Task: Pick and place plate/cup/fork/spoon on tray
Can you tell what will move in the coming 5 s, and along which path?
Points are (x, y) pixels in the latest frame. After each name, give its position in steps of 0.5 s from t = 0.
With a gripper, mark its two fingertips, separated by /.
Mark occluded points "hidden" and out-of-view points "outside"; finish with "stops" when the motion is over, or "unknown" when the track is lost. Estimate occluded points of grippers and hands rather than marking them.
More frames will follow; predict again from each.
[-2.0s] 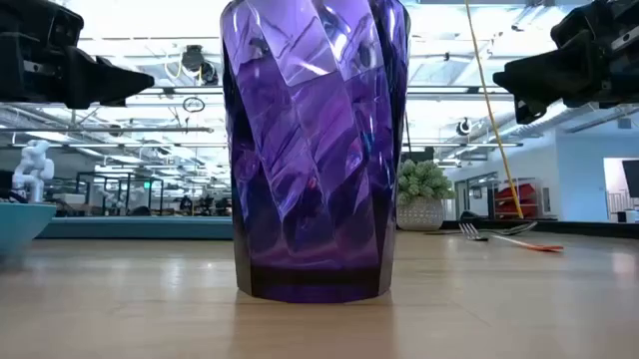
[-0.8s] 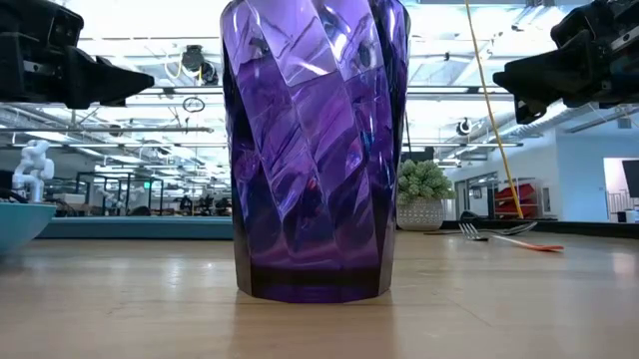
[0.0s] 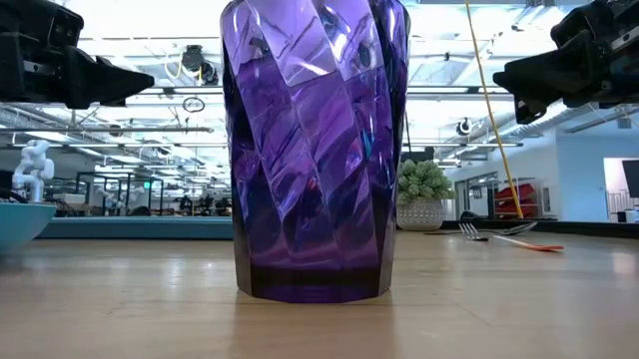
robot's left gripper: (153, 81)/(148, 81) (156, 71)/(152, 70) (154, 60)/(150, 54) (154, 75)/(150, 69) (158, 90)/(156, 85) (159, 87)/(157, 82) (153, 26)/(150, 20) outside (242, 12)/(244, 10) (261, 19)/(263, 18) (260, 15)/(261, 14)
robot's right gripper: (508, 83)/(498, 91) (507, 69)/(497, 77) (512, 19)/(502, 32) (511, 9)/(502, 22) (511, 10)/(501, 23) (512, 9)/(502, 22) outside outside (435, 145)/(441, 145) (457, 170)/(457, 169) (480, 213)/(477, 211)

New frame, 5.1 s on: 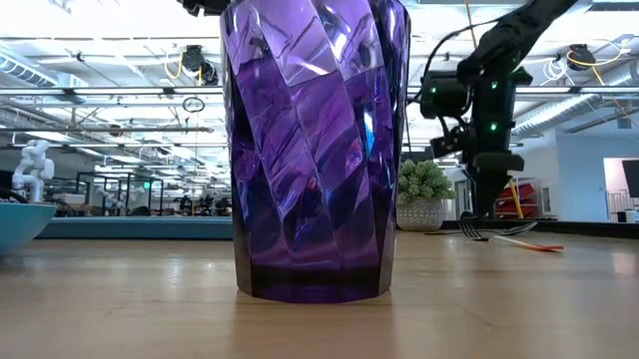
metal spoon: (483, 230) (484, 230) (483, 221) (479, 207) hidden (377, 146) hidden hidden hidden hidden hidden
robot's left gripper: (260, 13)/(262, 12) (259, 18)/(260, 18) (259, 20)/(260, 19) (258, 24)/(259, 23) (255, 37)/(256, 37) (246, 29)/(247, 27) (246, 20)/(245, 18) (248, 13)/(247, 10) stops
robot's right gripper: (480, 218)/(477, 216) (479, 237)/(476, 234) (483, 234)/(483, 234) (444, 182)/(444, 182) (351, 125)/(351, 125) (334, 176)/(334, 176) (310, 181)/(310, 181) (311, 193)/(311, 193) (298, 196)/(298, 196) (272, 192)/(272, 192) (265, 194)/(265, 194)

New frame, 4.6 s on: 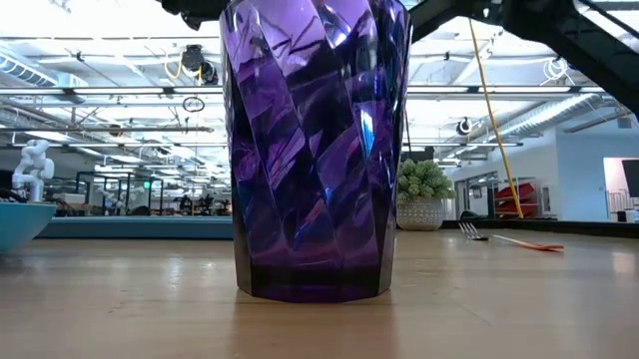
robot's left gripper: (246, 16)/(245, 14) (242, 12)/(240, 9) (237, 10)/(236, 7) (236, 12)/(235, 10) (236, 14)/(234, 11) (235, 17)/(233, 14) (234, 16)/(232, 13) (233, 13)/(231, 11) outside outside outside
robot's right gripper: (270, 194)/(270, 194) (273, 199)/(273, 199) (300, 216)/(300, 216) (308, 229)/(308, 229) (305, 228)/(304, 228) (306, 225)/(299, 223) (288, 179)/(285, 176) (271, 176)/(277, 177) (289, 215)/(299, 217) stops

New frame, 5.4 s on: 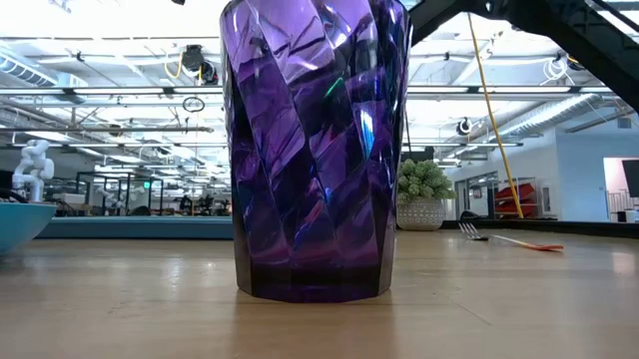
robot's right gripper: (296, 221)/(307, 223) (290, 217)/(300, 219) (260, 205)/(270, 207) (249, 198)/(257, 200) (265, 220)/(272, 220) (273, 231)/(280, 230) (279, 234)/(286, 233) (286, 210)/(293, 209) (290, 194)/(297, 193) (322, 178)/(329, 177) (312, 212)/(321, 213)

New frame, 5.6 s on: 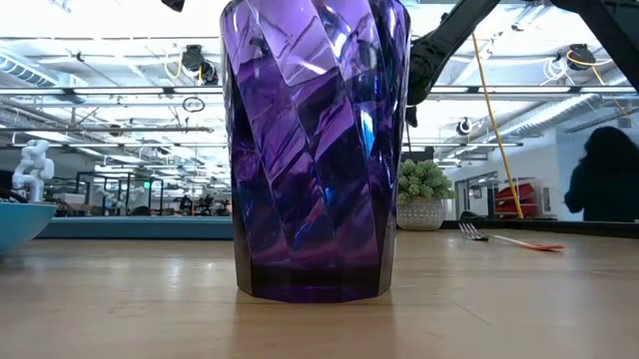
blue tray: (200, 227) (200, 227) (200, 227) (200, 227) (200, 227) (200, 227) (200, 227) (209, 228) (226, 229) (254, 232) (271, 233)
robot's right gripper: (305, 214)/(314, 218) (310, 220)/(319, 225) (312, 223)/(321, 227) (311, 223)/(319, 227) (306, 218)/(315, 222) (357, 200)/(366, 202) (349, 210)/(362, 213) (349, 227)/(362, 229) (388, 239)/(401, 238) (436, 233)/(450, 228) (459, 223)/(472, 217)

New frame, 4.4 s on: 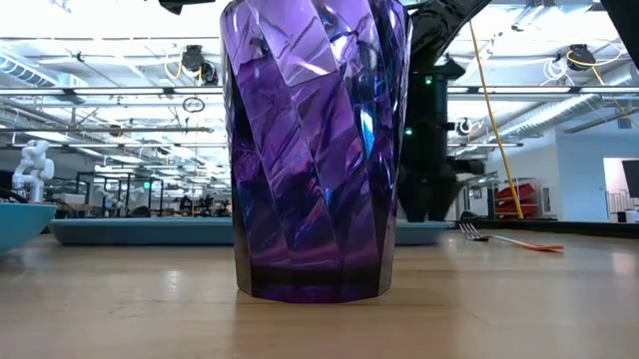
fork with orange handle: (510, 239) (510, 239) (510, 239) (510, 239) (510, 239) (510, 239) (514, 240) (545, 229) (455, 175) (399, 197) hidden
blue tray: (251, 231) (270, 233) stops
robot's right gripper: (426, 237)/(440, 233) (455, 223)/(468, 218) (476, 213)/(490, 207) (504, 206)/(519, 199) (510, 237)/(529, 236) (494, 230)/(513, 231) (507, 251)/(522, 250) (543, 234)/(544, 234) (451, 169)/(451, 169) (388, 196)/(389, 196) (384, 220)/(384, 220)

